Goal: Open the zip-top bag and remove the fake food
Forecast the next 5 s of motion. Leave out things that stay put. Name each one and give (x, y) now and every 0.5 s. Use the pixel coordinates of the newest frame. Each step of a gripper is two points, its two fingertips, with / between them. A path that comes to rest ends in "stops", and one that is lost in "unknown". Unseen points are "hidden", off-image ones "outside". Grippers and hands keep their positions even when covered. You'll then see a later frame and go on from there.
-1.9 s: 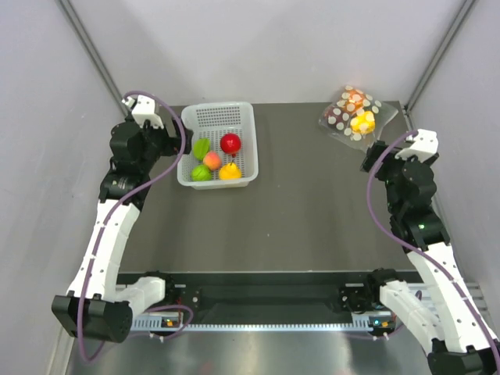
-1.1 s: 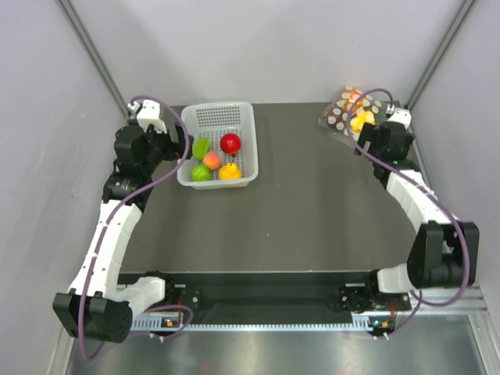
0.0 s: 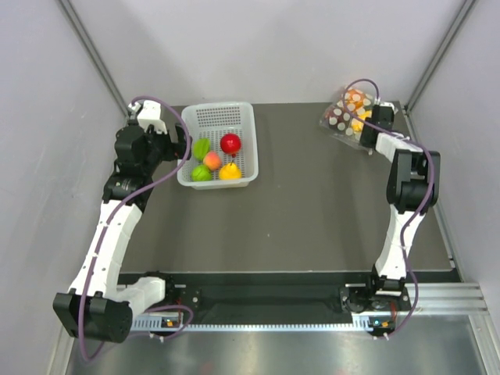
polka-dot zip-top bag: (356, 120) (351, 131) (306, 158) (285, 183) (285, 189) (286, 191) (286, 192) (288, 194) (291, 189) (292, 183) (292, 183)
toy pineapple: (359, 105) (359, 117) (321, 145) (297, 169) (297, 175) stops
yellow bell pepper: (362, 122) (358, 139) (305, 166) (285, 193) (289, 200) (290, 201) (290, 201) (292, 202) (295, 199) (297, 194) (300, 192)
dark purple fruit: (337, 118) (336, 128) (290, 148) (269, 171) (270, 178) (271, 179) (271, 179) (272, 182) (274, 181) stops
robot's left gripper: (160, 136)/(190, 138) (189, 141)/(213, 149) (224, 152)/(245, 168) (249, 190)/(267, 207) (261, 207)/(275, 225) (265, 212)/(282, 221) (262, 223)/(274, 226) (274, 228)/(279, 228) (282, 225)/(282, 225) (286, 202)/(286, 202) (289, 190)/(289, 190)
robot's right gripper: (365, 143)/(372, 144) (362, 157)/(363, 157) (290, 178)/(290, 178) (277, 211)/(285, 208) (297, 199)/(321, 193) (305, 202)/(331, 197) (306, 203)/(332, 198) (305, 207)/(330, 201) (300, 215)/(323, 207) (292, 219)/(312, 206) (290, 219)/(311, 202)

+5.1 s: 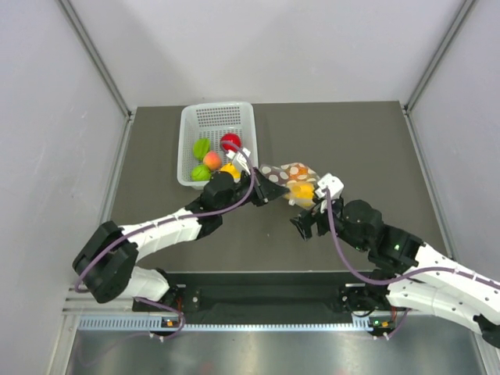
polka-dot zip-top bag: (292, 183) (287, 190) (284, 199) (287, 214) (283, 223) (275, 229) (273, 222) (269, 217) (267, 221) stops
toy pineapple: (299, 178) (294, 190) (290, 200) (286, 220) (283, 237) (276, 243) (270, 232) (267, 233) (268, 236) stops
yellow bell pepper: (301, 192) (290, 202) (286, 206) (283, 211) (276, 218) (267, 224) (267, 217) (267, 216) (268, 218) stops
dark purple fruit: (276, 177) (274, 184) (269, 193) (262, 208) (252, 221) (243, 227) (242, 219) (238, 216) (239, 219) stops
robot's left gripper: (289, 189)/(289, 189) (286, 190)/(286, 190) (287, 195)/(287, 195) (269, 188)/(276, 192) (258, 187)/(266, 205) (268, 204)/(268, 204) (270, 199)/(270, 199) (271, 198)/(271, 198) (271, 199)/(271, 199) stops
robot's right gripper: (291, 217)/(312, 200) (294, 210)/(308, 199) (296, 200)/(296, 200) (294, 202)/(294, 202) (285, 203)/(285, 203) (280, 211)/(282, 207) (292, 196)/(303, 181) (273, 195)/(285, 183) (275, 185)/(284, 178) (267, 192)/(276, 183) (276, 185)/(277, 184)

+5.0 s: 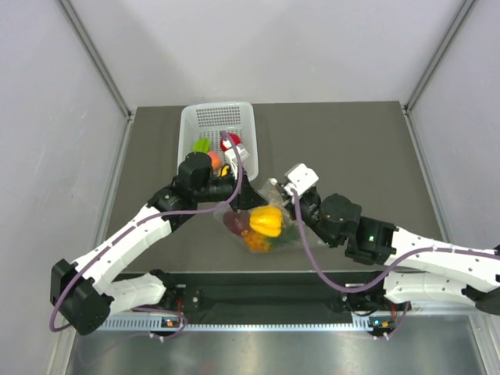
polka-dot zip-top bag: (264, 222) (268, 226) (268, 227) (268, 228) (270, 230) (270, 233) (270, 230) (266, 217) (257, 210) (256, 217) (261, 220)
yellow bell pepper: (266, 220) (264, 224) (264, 226) (264, 226) (266, 227) (267, 230) (268, 227) (262, 215) (254, 210) (249, 217) (252, 222)
robot's left gripper: (268, 202)/(268, 202) (267, 207)/(267, 207) (267, 207)/(267, 207) (268, 208)/(268, 208) (271, 196)/(274, 212) (277, 204)/(277, 205) (277, 201)/(277, 201) (259, 185)/(259, 185) (233, 174)/(233, 174) (227, 187)/(227, 187) (234, 193)/(234, 193)
robot's right gripper: (277, 184)/(278, 183) (273, 191)/(283, 179) (268, 196)/(277, 184) (274, 190)/(276, 188) (274, 194)/(275, 193) (278, 197)/(279, 195) (278, 200)/(279, 198) (286, 208)/(287, 206) (296, 214)/(298, 212) (298, 226)/(305, 216) (270, 205)/(285, 188)

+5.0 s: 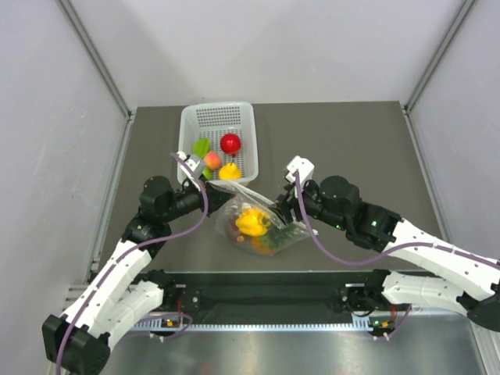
polka-dot zip-top bag: (261, 220) (261, 221) (261, 222) (272, 214) (302, 196) (299, 203) (313, 195) (307, 197) (298, 201) (299, 204) (299, 207)
toy pineapple: (269, 240) (269, 240) (268, 240) (279, 229) (310, 201) (305, 207) (320, 202) (314, 205) (304, 208) stops
yellow bell pepper: (252, 222) (253, 222) (253, 222) (264, 214) (295, 194) (286, 201) (302, 192) (292, 191) (280, 197) stops
dark purple fruit: (237, 228) (236, 228) (235, 228) (234, 228) hidden hidden (310, 180) (305, 186) (294, 189) hidden hidden
robot's left gripper: (234, 193)/(234, 193) (236, 194)/(236, 194) (237, 195)/(237, 195) (232, 183)/(242, 193) (261, 180)/(271, 189) (277, 202)/(289, 206) (298, 197)/(298, 197) (280, 194)/(280, 194) (259, 200)/(267, 204) (278, 202)/(294, 212) (284, 204)/(299, 212)
robot's right gripper: (270, 204)/(284, 187) (267, 203)/(279, 186) (262, 205)/(271, 192) (274, 195)/(274, 195) (296, 175)/(296, 175) (294, 182)/(294, 182) (318, 170)/(318, 170) (325, 173)/(325, 173) (309, 180)/(309, 180) (301, 185)/(301, 185) (300, 186)/(300, 186)

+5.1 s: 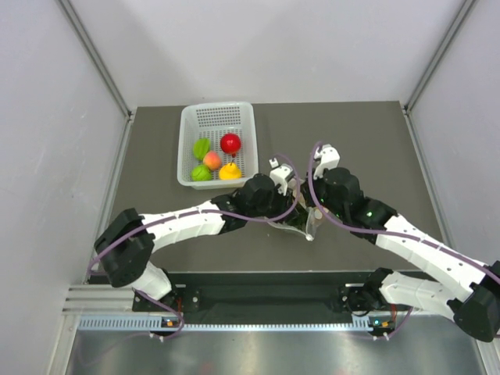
polka-dot zip-top bag: (299, 208) (291, 204) (282, 197) (281, 197) (279, 196) (280, 198) (285, 199) (290, 198) (289, 193) stops
toy pineapple: (305, 211) (296, 206) (289, 198) (288, 197) (286, 195) (283, 198) (282, 208) (281, 215) (275, 205) (270, 197) (268, 191)
yellow bell pepper: (284, 199) (280, 195) (273, 188) (271, 188) (268, 188) (267, 190) (268, 194) (270, 196) (272, 196) (274, 196) (276, 197)
robot's left gripper: (293, 212)/(297, 214) (282, 205)/(282, 205) (277, 203)/(277, 203) (276, 205)/(276, 205) (275, 203)/(275, 203) (269, 201)/(269, 201) (263, 206)/(263, 206) (262, 214)/(262, 214) (264, 208)/(264, 208) (257, 194)/(257, 194) (259, 181)/(259, 181)
robot's right gripper: (300, 186)/(300, 186) (297, 196)/(321, 189) (299, 209)/(324, 203) (302, 198)/(321, 193) (306, 197)/(308, 196) (310, 198)/(311, 198) (317, 198)/(318, 198) (321, 193)/(321, 193) stops

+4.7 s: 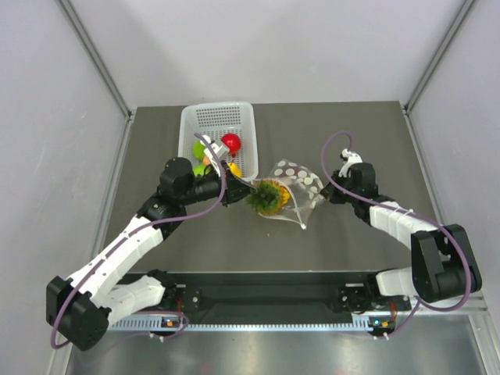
toy pineapple: (269, 198) (266, 185) (233, 154) (214, 134) (210, 123) (215, 140) stops
red pomegranate: (230, 144) (230, 144) (230, 144) (230, 144) (233, 147) (239, 155) stops
robot's left gripper: (256, 188)/(256, 188) (258, 171)/(258, 171) (227, 141)/(227, 141) (208, 113)/(208, 113) (202, 102)/(207, 101) (201, 103)/(224, 103) (247, 149)/(265, 170) (262, 198)/(274, 219) (259, 199)/(272, 216) (260, 189)/(273, 204) (267, 192)/(276, 201)

